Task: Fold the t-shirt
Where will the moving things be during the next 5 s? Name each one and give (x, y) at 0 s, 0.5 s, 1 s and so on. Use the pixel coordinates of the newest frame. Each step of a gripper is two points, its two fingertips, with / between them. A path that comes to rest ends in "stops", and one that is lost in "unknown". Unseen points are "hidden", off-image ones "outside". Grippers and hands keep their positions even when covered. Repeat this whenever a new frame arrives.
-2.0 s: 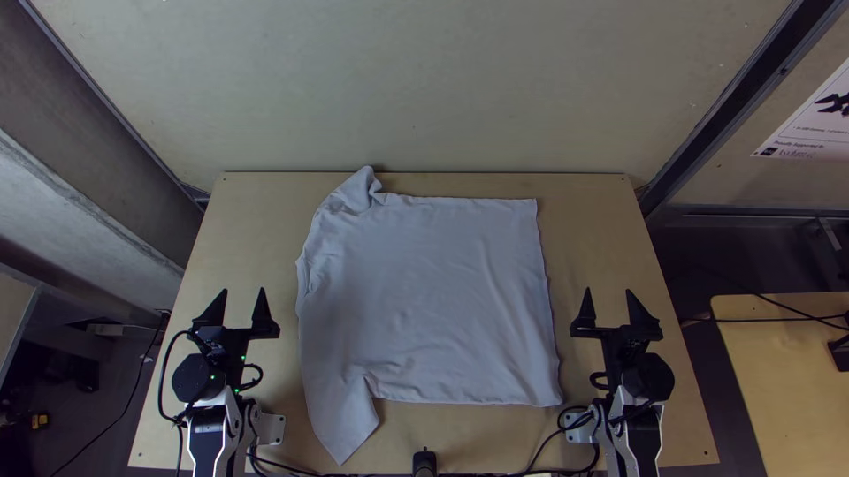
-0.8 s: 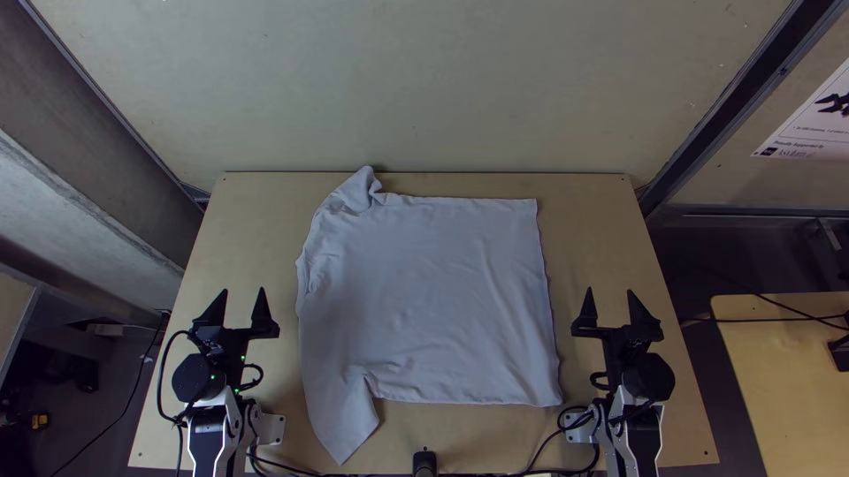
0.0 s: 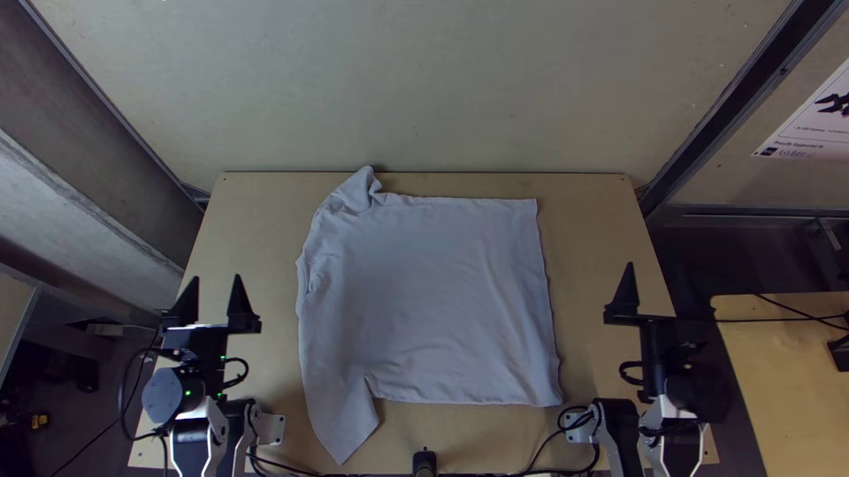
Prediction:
robot's left gripper: (200, 273)/(246, 271) (162, 201)/(216, 199) (164, 105)/(219, 104) (218, 90)/(263, 89) (266, 119)/(302, 114) (298, 162)/(329, 159) (306, 186)/(336, 184) (313, 192)/(343, 193) stops
robot's right gripper: (626, 260)/(678, 264) (664, 197)/(725, 203) (663, 104)/(722, 110) (621, 88)/(667, 97) (575, 123)/(610, 135) (557, 138)/(589, 151) (539, 152)/(571, 164) (536, 159)/(567, 171) (531, 179)/(561, 191) (520, 194)/(548, 205) (520, 197)/(549, 208)

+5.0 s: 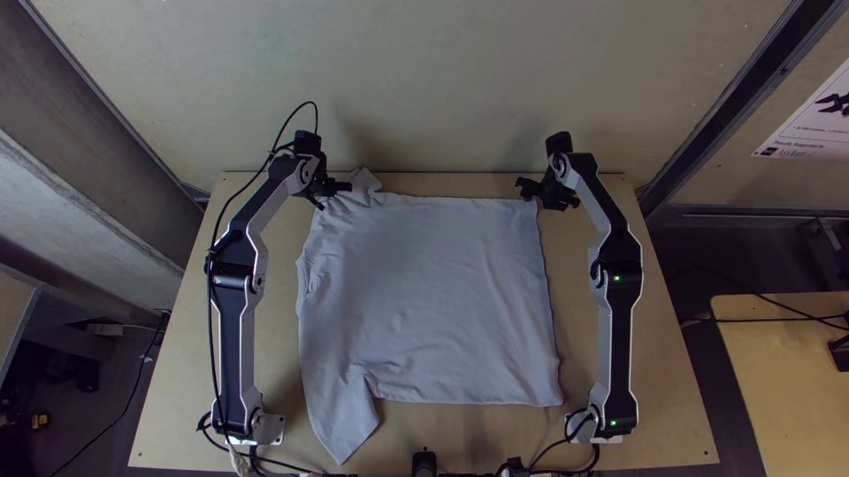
light grey t-shirt: (419, 303) (419, 303) (422, 291) (423, 286) (423, 291) (423, 295) (424, 306) stops
robot's left gripper: (311, 188)/(341, 190) (310, 190)/(341, 192) (313, 166)/(339, 168) (313, 167)/(339, 169) (320, 181)/(320, 181) (311, 197)/(311, 197) (306, 222)/(306, 222) (309, 258)/(309, 258) (292, 269)/(325, 271) (275, 268)/(310, 270) (271, 296)/(309, 301)
robot's right gripper: (520, 197)/(549, 208) (517, 193)/(545, 201) (520, 178)/(549, 186) (525, 167)/(554, 175) (529, 177)/(560, 184) (534, 189)/(567, 196) (536, 212)/(570, 218) (536, 242)/(570, 247) (541, 255)/(575, 260) (559, 250)/(595, 257) (580, 252)/(620, 266)

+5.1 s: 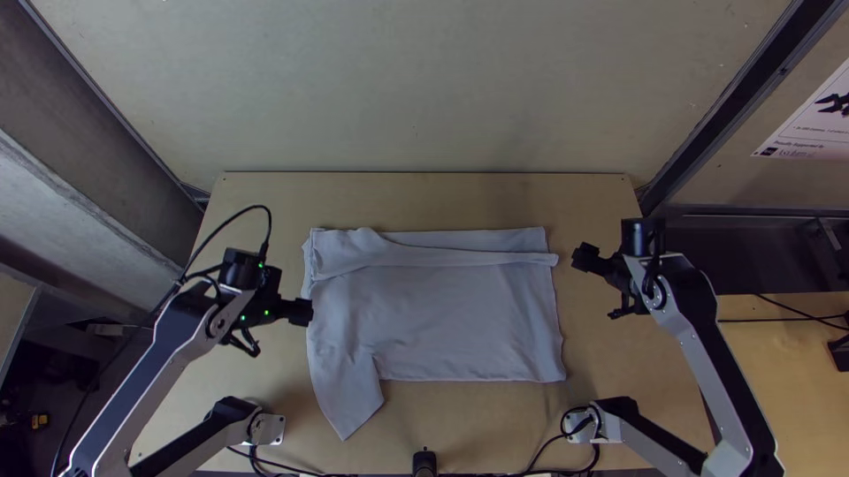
light grey t-shirt: (424, 311) (424, 311) (424, 311) (424, 311) (424, 311) (424, 311) (424, 311) (423, 304) (423, 288) (423, 274) (424, 268)
robot's left gripper: (273, 300)/(312, 308) (277, 353)/(315, 363) (285, 380)/(321, 391) (296, 382)/(330, 398) (302, 382)/(333, 402) (302, 378)/(333, 398) (302, 377)/(333, 397) (294, 346)/(327, 359) (276, 311)/(311, 324) (291, 291)/(291, 291) (299, 257)/(299, 257)
robot's right gripper: (580, 253)/(620, 269) (563, 301)/(605, 311) (561, 315)/(602, 323) (556, 332)/(596, 337) (546, 364)/(585, 366) (540, 375)/(578, 377) (538, 375)/(575, 374) (533, 349)/(570, 349) (540, 317)/(578, 319) (538, 280)/(575, 282) (529, 255)/(565, 255)

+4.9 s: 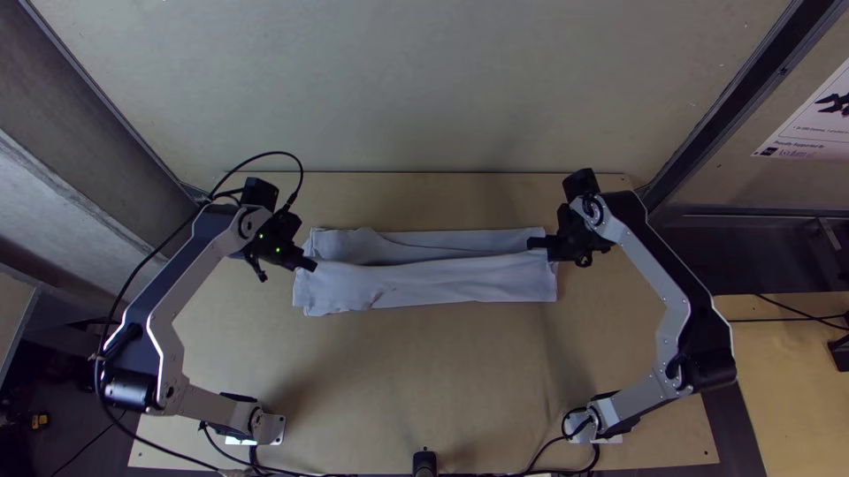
light grey t-shirt: (423, 269) (425, 266) (426, 265) (426, 265) (426, 265) (426, 265) (426, 265) (427, 265) (428, 264) (399, 265) (330, 266)
robot's left gripper: (298, 263)/(298, 263) (310, 241)/(310, 241) (304, 245)/(331, 257) (294, 248)/(323, 256) (281, 253)/(307, 249) (284, 266)/(301, 254) (290, 277)/(305, 263) (325, 273)/(342, 263) (336, 270)/(359, 263) (305, 273)/(331, 265) (227, 268)/(258, 264)
robot's right gripper: (531, 258)/(567, 259) (525, 246)/(560, 246) (524, 254)/(556, 251) (542, 245)/(576, 243) (579, 235)/(618, 238) (609, 225)/(649, 235) (611, 223)/(651, 233) (599, 228)/(638, 239) (595, 231)/(634, 242) (588, 235)/(626, 246) (580, 237)/(617, 247)

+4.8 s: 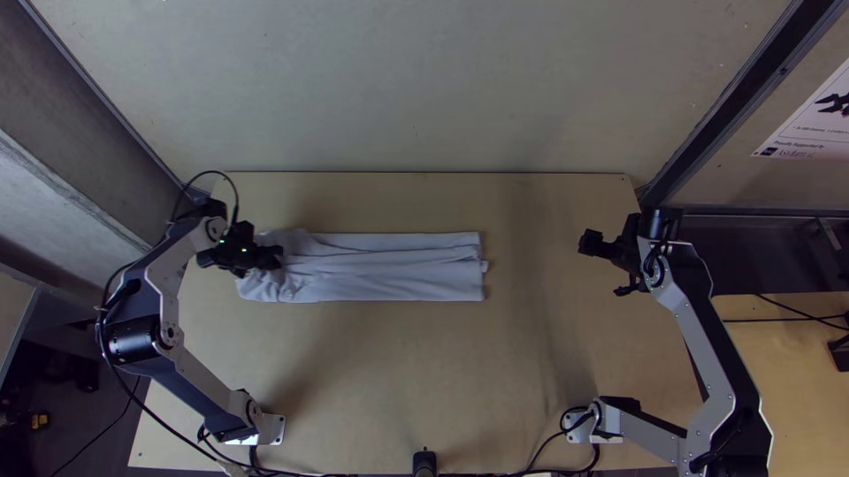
light grey t-shirt: (359, 266) (287, 266) (292, 263) (302, 262) (323, 266) (340, 270) (348, 269) stops
robot's left gripper: (261, 270)/(289, 264) (185, 257)/(220, 257) (172, 232)/(212, 242) (213, 215)/(252, 236) (268, 231)/(301, 255) (315, 236)/(343, 261) (382, 238)/(413, 257) (411, 242)/(444, 256) (380, 214)/(415, 226) (276, 168)/(319, 175) (184, 157)/(241, 165)
robot's right gripper: (583, 237)/(620, 247) (575, 237)/(612, 247) (569, 236)/(606, 245) (574, 238)/(611, 248) (581, 239)/(617, 250) (584, 245)/(621, 256) (578, 261)/(615, 271) (570, 263)/(606, 272) (598, 213)/(640, 220) (645, 140)/(699, 146) (690, 143)/(754, 152)

